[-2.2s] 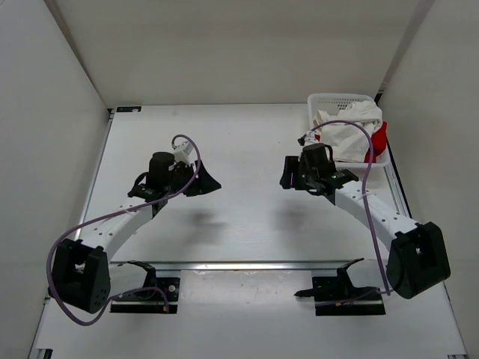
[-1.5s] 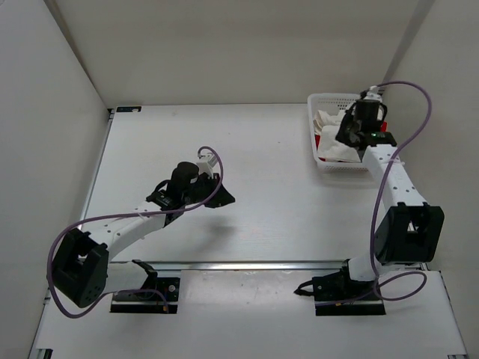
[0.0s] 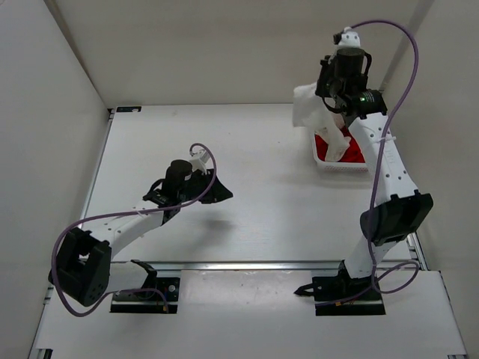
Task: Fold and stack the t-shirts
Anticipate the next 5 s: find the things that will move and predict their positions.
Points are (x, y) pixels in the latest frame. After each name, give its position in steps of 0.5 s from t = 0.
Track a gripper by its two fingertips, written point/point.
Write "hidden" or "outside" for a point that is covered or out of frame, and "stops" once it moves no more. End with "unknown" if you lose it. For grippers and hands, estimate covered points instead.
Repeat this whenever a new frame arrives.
white t-shirt: (323, 118) (281, 129) (259, 163) (247, 144) (238, 152) (235, 170) (235, 168) stops
robot's left gripper: (228, 194)/(232, 194) (195, 169)/(199, 166) (196, 172)/(202, 169) (199, 181)/(205, 177) (167, 157)/(173, 152) (177, 169)/(185, 165) (185, 178)/(200, 171) (174, 181)/(189, 171) (188, 174)/(188, 174) (174, 179)/(188, 171) (182, 185)/(182, 185)
robot's right gripper: (319, 81)/(319, 81) (285, 45)/(285, 45) (262, 86)/(262, 86) (258, 76)/(258, 76) (271, 70)/(271, 70) (272, 106)/(272, 106) (269, 137)/(270, 137) (268, 179)/(277, 179) (267, 170)/(267, 170) (265, 175)/(273, 176) (266, 177)/(266, 177)

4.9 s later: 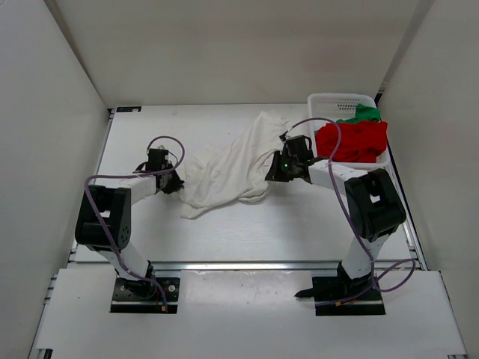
white t-shirt: (235, 168) (232, 158) (212, 130) (222, 179) (223, 192) (223, 191) (223, 191) (227, 187) (231, 182) stops
robot's left gripper: (181, 186)/(182, 186) (174, 144)/(174, 144) (138, 100)/(138, 100) (179, 176)/(187, 172) (164, 200)/(174, 193) (154, 220)/(165, 211) (156, 229)/(167, 220) (163, 221)/(163, 221) (180, 169)/(192, 164) (189, 193)/(199, 187) (194, 183)/(202, 175)
robot's right gripper: (266, 178)/(266, 178) (263, 122)/(263, 122) (292, 92)/(292, 92) (291, 145)/(291, 145) (288, 146)/(298, 148) (272, 191)/(275, 191) (270, 204)/(275, 203) (275, 208)/(280, 208) (274, 203)/(280, 203) (270, 205)/(275, 205) (266, 207)/(272, 207)

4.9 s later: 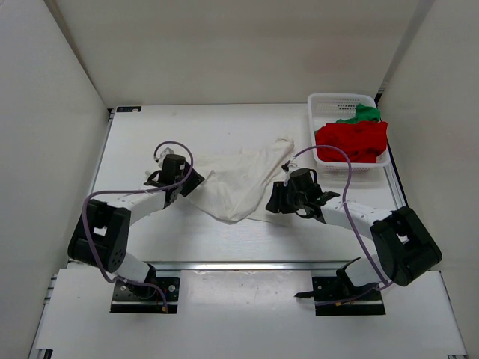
white t-shirt: (231, 182) (231, 182) (231, 182) (231, 182) (231, 181) (231, 171) (232, 159) (232, 147) (227, 124) (221, 157) (220, 169)
robot's left gripper: (195, 185)/(203, 177) (196, 182)/(202, 175) (203, 176)/(203, 176) (186, 181)/(186, 181) (182, 195)/(182, 195) (149, 117)/(149, 117) (132, 99)/(132, 99) (153, 101)/(153, 101) (101, 68)/(101, 68) (144, 194)/(144, 194) (146, 203)/(146, 203)
robot's right gripper: (267, 207)/(272, 207) (266, 207)/(272, 206) (270, 207)/(277, 207) (290, 219)/(299, 219) (287, 217)/(287, 217) (321, 111)/(321, 111) (339, 60)/(339, 60) (302, 68)/(302, 68) (332, 36)/(332, 36) (302, 209)/(302, 209) (303, 216)/(303, 216)

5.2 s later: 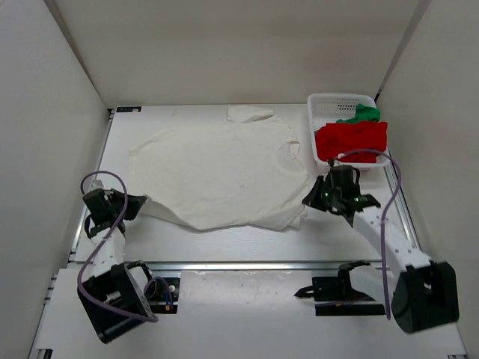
white t-shirt: (220, 169) (219, 160) (219, 157) (219, 156) (219, 156) (221, 157) (229, 164) (235, 169) (236, 171) stops
robot's left gripper: (144, 198)/(144, 198) (138, 181)/(138, 181) (135, 174)/(135, 174) (128, 168)/(131, 160) (149, 207)/(153, 194) (155, 197)/(155, 197) (153, 201)/(153, 201) (155, 213)/(156, 212) (190, 186)/(191, 185) (174, 200)/(175, 199) (166, 207)/(167, 206)
robot's right gripper: (303, 201)/(303, 201) (293, 148)/(293, 148) (286, 130)/(286, 130) (290, 139)/(292, 139) (304, 180)/(309, 182) (300, 180)/(300, 180) (309, 207)/(309, 207) (316, 214)/(322, 218) (288, 198)/(288, 198) (277, 203)/(281, 204) (269, 197)/(273, 198)

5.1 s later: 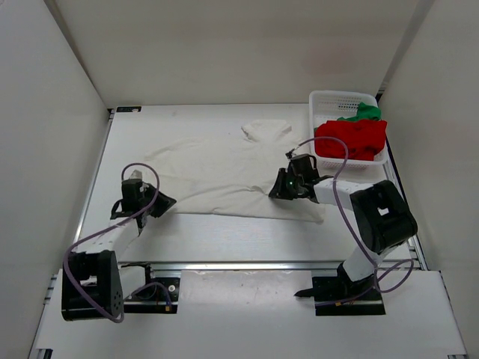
white t-shirt: (235, 175) (235, 176) (232, 180) (225, 188) (222, 191) stops
robot's left gripper: (174, 202)/(175, 200) (197, 199)/(199, 197) (197, 196)/(198, 195) (183, 213)/(186, 210) (150, 154)/(155, 148) (140, 166)/(147, 160) (158, 166)/(160, 164) (152, 175)/(159, 169) (153, 185)/(157, 179) (151, 181)/(155, 176) (153, 175)/(154, 174)
robot's right gripper: (270, 195)/(270, 195) (248, 158)/(253, 158) (266, 204)/(266, 204) (262, 213)/(266, 212) (255, 208)/(255, 208) (251, 210)/(251, 210) (249, 211)/(249, 211) (247, 213)/(247, 213) (248, 213)/(248, 213) (248, 213)/(248, 213) (248, 209)/(249, 208)

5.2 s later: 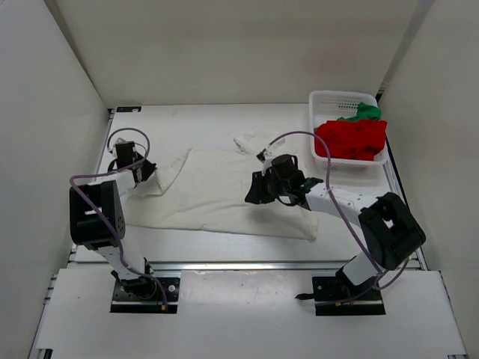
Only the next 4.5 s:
robot's left gripper: (153, 169)/(155, 167) (149, 137)/(150, 136) (152, 138)/(153, 137) (154, 138)/(155, 137) (156, 144)/(156, 143) stops
robot's right gripper: (246, 199)/(249, 198) (263, 136)/(268, 136) (264, 126)/(271, 126) (266, 132)/(266, 132) (255, 161)/(260, 159) (264, 136)/(264, 136) (246, 150)/(249, 149) (248, 147)/(252, 146) (245, 149)/(249, 148) (248, 145)/(248, 145)

